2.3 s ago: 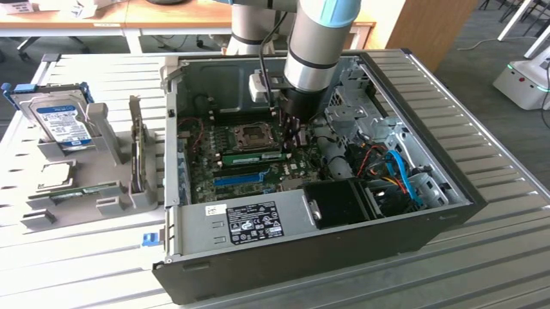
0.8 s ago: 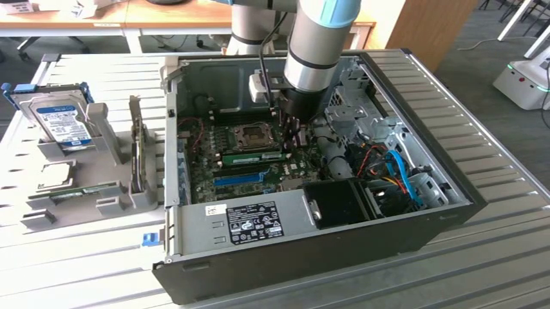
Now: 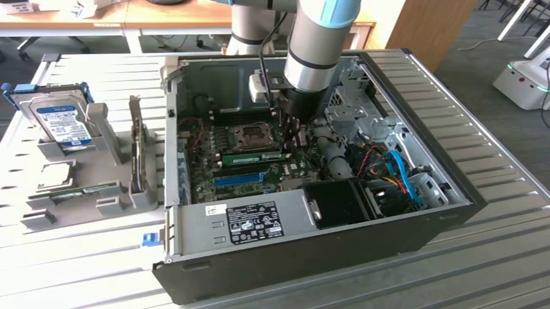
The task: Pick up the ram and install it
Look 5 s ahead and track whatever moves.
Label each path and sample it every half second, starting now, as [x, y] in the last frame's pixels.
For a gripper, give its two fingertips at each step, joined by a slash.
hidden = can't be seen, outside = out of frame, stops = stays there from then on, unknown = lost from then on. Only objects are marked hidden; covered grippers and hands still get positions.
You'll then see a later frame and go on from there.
black robot gripper: [283, 153]/[284, 155] [283, 151]/[284, 153] [283, 149]/[284, 151] [283, 147]/[284, 149] [283, 145]/[284, 147] [283, 143]/[284, 146] [283, 142]/[284, 145] [283, 141]/[284, 143] [280, 141]/[282, 144] [276, 142]/[278, 144] [270, 142]/[271, 145]

